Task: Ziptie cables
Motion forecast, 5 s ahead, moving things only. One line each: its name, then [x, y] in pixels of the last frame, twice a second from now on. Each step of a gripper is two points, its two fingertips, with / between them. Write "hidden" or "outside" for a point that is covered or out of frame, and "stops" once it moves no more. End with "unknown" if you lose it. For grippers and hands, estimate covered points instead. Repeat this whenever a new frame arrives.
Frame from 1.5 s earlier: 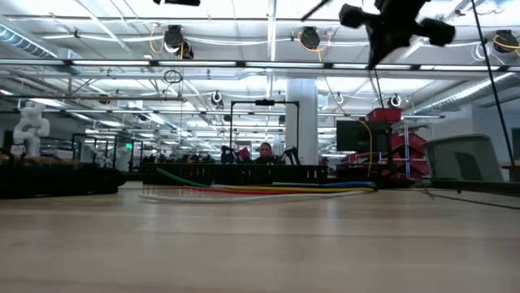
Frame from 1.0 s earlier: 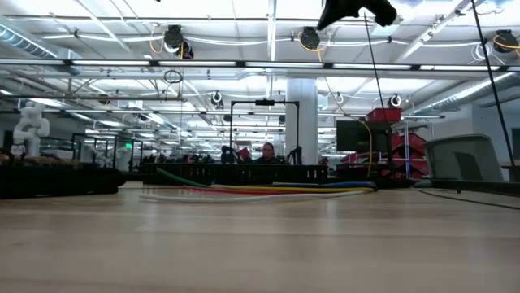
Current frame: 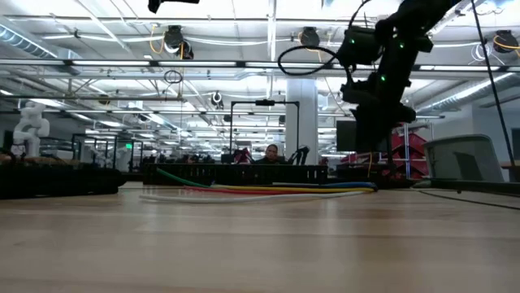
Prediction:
robot's right gripper: [358, 150]/[369, 152] [383, 163]/[392, 168] [384, 157]/[394, 170] [392, 172]/[402, 184] [387, 179]/[397, 192] [386, 179]/[396, 192] [386, 177]/[396, 191] [385, 182]/[395, 194] [374, 163]/[384, 171] [335, 161]/[344, 171] [333, 177]/[341, 188]

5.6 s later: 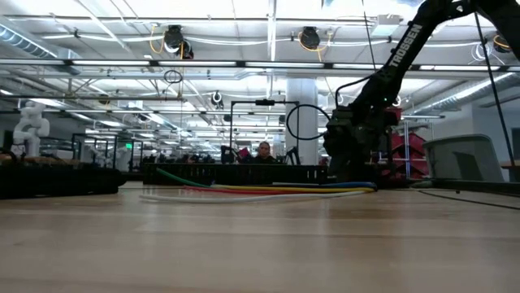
black zip tie: hidden hidden hidden hidden hidden hidden [339, 151] [292, 92] [266, 59] [257, 47] [256, 51]
robot's left gripper: outside outside outside outside outside outside outside outside [188, 41]/[189, 37] [182, 70]/[183, 61] [176, 83]/[181, 63]
robot's right gripper: [327, 176]/[335, 188] [325, 168]/[331, 182] [325, 176]/[332, 189] [331, 180]/[334, 187] [334, 184]/[335, 184] [343, 183]/[343, 183] [324, 138]/[324, 138] [280, 68]/[280, 68] [267, 35]/[267, 35] [252, 10]/[252, 10] outside

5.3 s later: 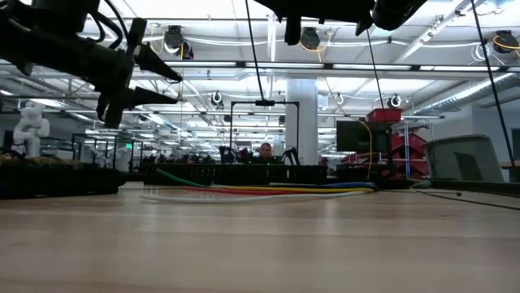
black zip tie: [255, 54] [256, 56] [254, 53] [252, 49] [227, 29] stops
robot's left gripper: [178, 103]/[184, 82] [212, 80]/[212, 61] [233, 101]/[234, 81] [236, 71]/[234, 52] [236, 61]/[229, 46] [233, 55]/[225, 40] [233, 55]/[224, 40] [233, 56]/[225, 39] [232, 53]/[228, 43] stops
robot's right gripper: outside [244, 1]/[244, 1] outside outside outside outside outside stops

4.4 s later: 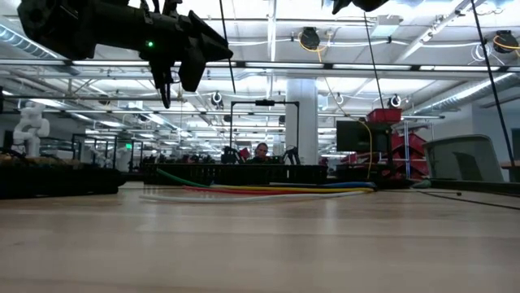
black zip tie: [224, 32] [224, 32] [225, 33] [228, 29] [234, 24] [242, 20] [253, 9] [251, 6] [242, 3] [234, 5] [228, 6]
robot's left gripper: [233, 52]/[229, 43] [234, 50]/[231, 41] [237, 48]/[233, 38] [230, 58]/[227, 48] [237, 52]/[235, 39] [235, 82]/[236, 64] [233, 87]/[230, 86] [224, 45]/[220, 54] [231, 20]/[226, 33] [232, 4]/[227, 19] [230, 7]/[225, 22]
robot's right gripper: outside outside outside outside outside outside outside outside [231, 6]/[231, 6] [229, 33]/[229, 33] [225, 23]/[225, 23]

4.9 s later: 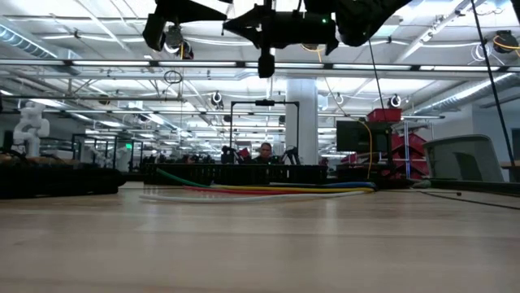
robot's left gripper: [232, 1]/[227, 16] [231, 4]/[226, 20] [235, 12]/[230, 26] outside/[234, 10] outside outside outside outside [240, 4]/[240, 7] [240, 18]/[239, 26] [251, 21]/[250, 30]
robot's right gripper: [225, 27]/[225, 27] [225, 24]/[225, 24] [224, 26]/[224, 26] [224, 25]/[224, 25] [225, 22]/[225, 22] [224, 13]/[224, 13] [224, 6]/[224, 6] outside outside outside outside

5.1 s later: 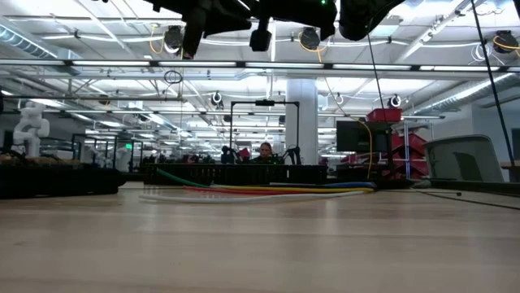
black zip tie: hidden hidden hidden [216, 17] [186, 35] [195, 52] [214, 49] [215, 36] [217, 24] [219, 18] [222, 17]
robot's left gripper: [252, 14]/[252, 23] [251, 13]/[251, 22] [249, 18]/[249, 18] outside outside [206, 79]/[206, 79] [223, 21]/[223, 21] [224, 16]/[224, 16] [224, 16]/[224, 16] [224, 18]/[224, 19] [229, 14]/[229, 14]
robot's right gripper: outside outside outside outside [247, 60]/[248, 62] [253, 38]/[256, 50] [224, 53]/[226, 75] [202, 37]/[196, 58] [198, 33]/[193, 54] [194, 48]/[192, 67] [190, 37]/[186, 56]

